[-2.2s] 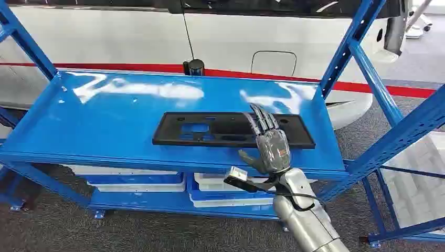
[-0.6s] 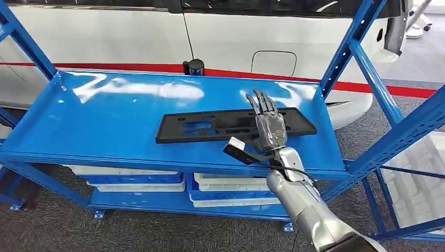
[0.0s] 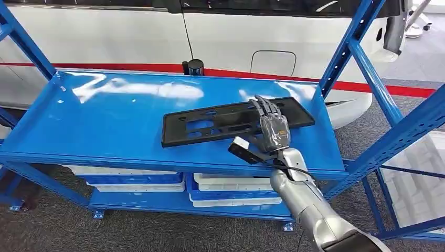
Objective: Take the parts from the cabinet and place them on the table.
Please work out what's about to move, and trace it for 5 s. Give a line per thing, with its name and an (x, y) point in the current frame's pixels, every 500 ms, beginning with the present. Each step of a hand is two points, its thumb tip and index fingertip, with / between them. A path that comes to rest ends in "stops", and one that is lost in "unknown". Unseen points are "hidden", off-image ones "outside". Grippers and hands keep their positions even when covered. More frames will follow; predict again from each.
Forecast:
black license plate holder: (236, 122) (235, 121) (235, 121) (236, 112) (236, 101) (237, 91) (246, 96) (249, 96) (251, 96) (253, 98) (249, 95)
right robot hand: (248, 136)/(251, 100) (247, 134)/(246, 116) (248, 132)/(245, 123) (251, 121)/(251, 111) (253, 107)/(254, 97) (257, 92)/(255, 82) (260, 86)/(256, 74) (262, 86)/(260, 74) (264, 87)/(261, 75) (266, 89)/(263, 77) (263, 86)/(261, 74)

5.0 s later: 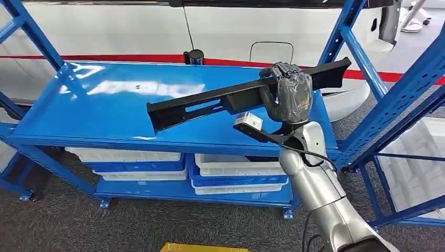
black license plate holder: (249, 95) (255, 101) (258, 103) (263, 106) (274, 111) (286, 120) (286, 127) (285, 134) (283, 131) (287, 128) (288, 130)
right robot hand: (263, 86)/(261, 74) (267, 92)/(266, 80) (270, 94)/(269, 82) (276, 97)/(275, 85) (287, 105)/(288, 93) (299, 115)/(300, 103) (299, 122)/(302, 110) (297, 131)/(301, 120) (297, 129)/(301, 119) (303, 127)/(307, 117) (306, 127)/(310, 117)

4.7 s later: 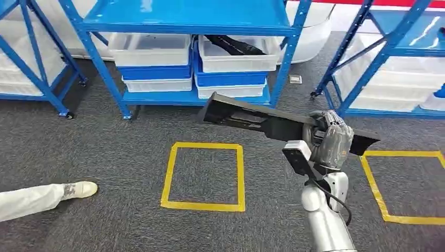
black license plate holder: (289, 127) (288, 131) (289, 135) (288, 139) (286, 141) (280, 139) (280, 144) (277, 145) (268, 145) (268, 147) (281, 139)
right robot hand: (307, 125)/(310, 115) (306, 129)/(309, 119) (307, 132)/(310, 123) (306, 136)/(309, 126) (303, 137)/(306, 127) (296, 135)/(299, 125) (295, 140)/(298, 129) (291, 141)/(293, 131) (284, 141)/(286, 131) (284, 143)/(286, 133) (294, 136)/(295, 125)

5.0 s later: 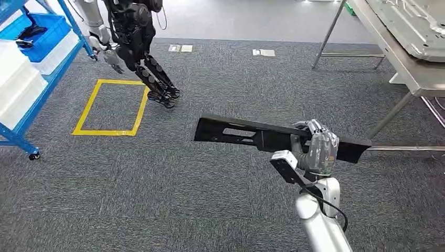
black license plate holder: (281, 139) (291, 124) (296, 114) (296, 110) (297, 106) (298, 99) (308, 82) (332, 51) (344, 41) (343, 37) (347, 33)
right robot hand: (294, 136)/(295, 125) (303, 120)/(305, 109) (308, 111)/(311, 100) (309, 107)/(312, 95) (310, 103)/(313, 91) (312, 96)/(315, 85) (320, 76)/(324, 65) (338, 40)/(347, 29) (347, 27)/(354, 15) (345, 23)/(353, 11) (351, 19)/(359, 7)

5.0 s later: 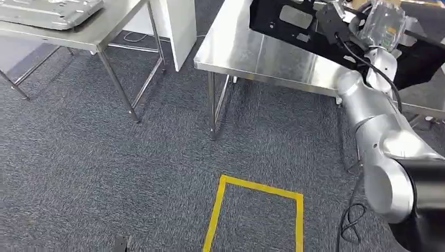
black license plate holder: (347, 33) (345, 38) (349, 43) (349, 41) (349, 44) (348, 47) (346, 51) (348, 51) (347, 53) (351, 64) (356, 76)
right robot hand: (351, 19)/(359, 7) (349, 24)/(357, 13) (352, 29)/(360, 17) (352, 27)/(360, 15) (350, 30)/(358, 18) (349, 33)/(356, 21) (347, 37)/(354, 25) (348, 38)/(355, 25) (344, 39)/(352, 27) (351, 52)/(359, 41) (358, 65)/(366, 54)

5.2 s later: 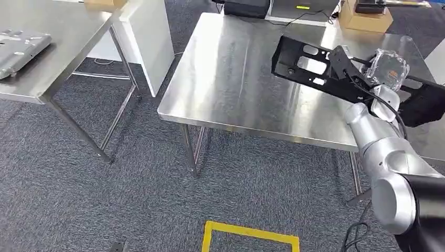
black license plate holder: (358, 80) (359, 82) (361, 82) (363, 79) (363, 83) (360, 91) (353, 102) (342, 108) (330, 106) (326, 107) (324, 109)
right robot hand: (360, 70)/(369, 60) (361, 71)/(370, 61) (361, 71)/(370, 60) (364, 72)/(372, 61) (364, 74)/(372, 63) (358, 82)/(366, 71) (351, 93)/(359, 83) (348, 101)/(356, 91) (342, 108)/(354, 98) (341, 101)/(353, 89) (341, 90)/(353, 76)

